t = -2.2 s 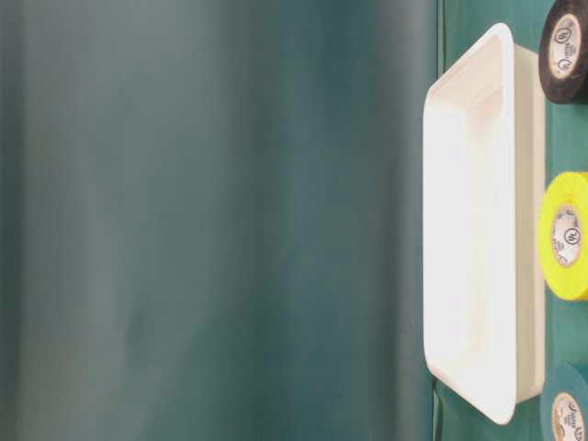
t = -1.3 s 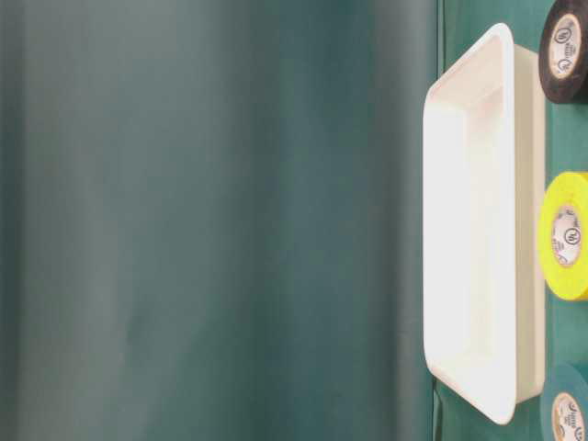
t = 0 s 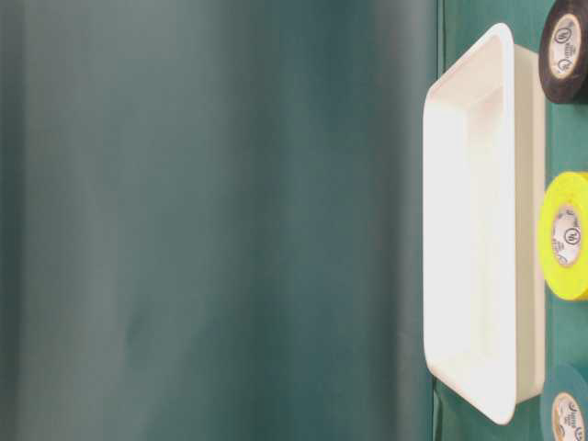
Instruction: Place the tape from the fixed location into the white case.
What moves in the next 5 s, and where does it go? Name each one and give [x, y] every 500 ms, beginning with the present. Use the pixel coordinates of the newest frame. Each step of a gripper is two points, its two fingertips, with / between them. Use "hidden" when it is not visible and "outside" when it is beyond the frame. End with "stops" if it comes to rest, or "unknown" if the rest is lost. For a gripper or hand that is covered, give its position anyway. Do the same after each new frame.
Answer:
robot's left gripper: outside outside [132, 424]/outside [150, 281]/[120, 278] [158, 204]/[131, 184] [188, 209]/[166, 191] [187, 237]/[161, 225] [212, 248]/[193, 239] [221, 259]/[204, 252] [220, 258]/[203, 251] [223, 249]/[198, 222]

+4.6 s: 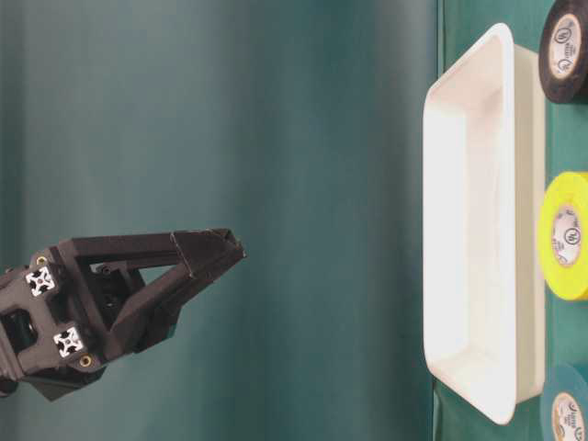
robot's left gripper: [220, 258]/[203, 251] [223, 247]/[197, 218] [232, 266]/[201, 216] [252, 261]/[225, 209] [362, 241]/[365, 184] [447, 258]/[468, 193] [497, 257]/[533, 191] [532, 261]/[578, 198] [546, 257]/outside [547, 254]/outside [549, 250]/outside

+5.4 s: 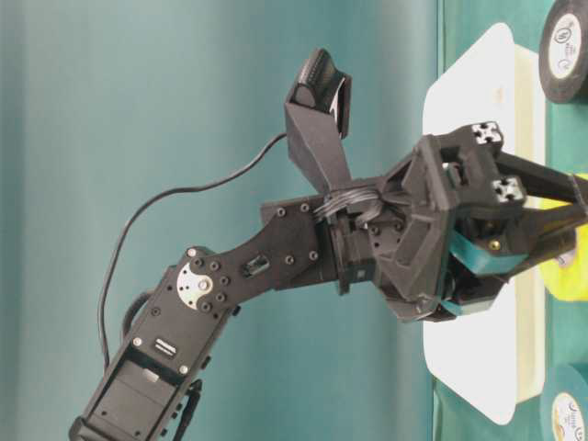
yellow tape roll: [576, 237] [575, 233] [549, 236] [399, 242] [261, 240] [220, 252] [220, 251] [222, 250] [229, 255] [235, 256] [310, 255]
robot's left gripper: [569, 229]/[581, 214] [569, 226]/[581, 211] [531, 228]/[542, 213] [381, 238]/[384, 223] [242, 240]/[237, 226] [195, 254]/[187, 241] [195, 253]/[187, 240] [197, 249]/[190, 236] [210, 254]/[205, 242] [212, 257]/[208, 245] [286, 255]/[285, 243]

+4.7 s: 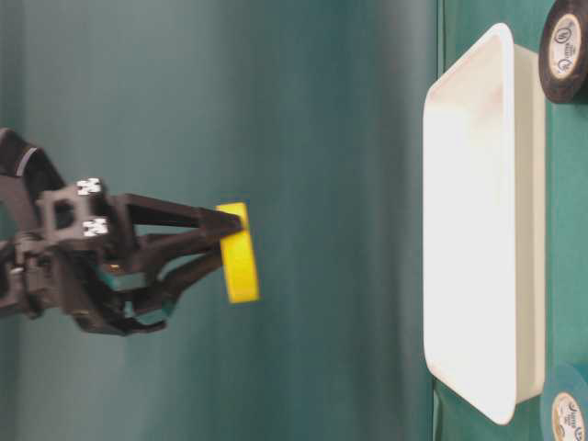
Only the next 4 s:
yellow tape roll: [238, 253] [356, 256] [417, 247] [457, 248] [477, 249] [489, 250] stops
robot's left gripper: [222, 251]/[218, 239] [339, 252]/[341, 241] [403, 242]/[407, 231] [444, 242]/[449, 231] [441, 246]/[454, 220] [438, 255]/[460, 215] [385, 263]/[399, 224] [320, 262]/[324, 222] unknown

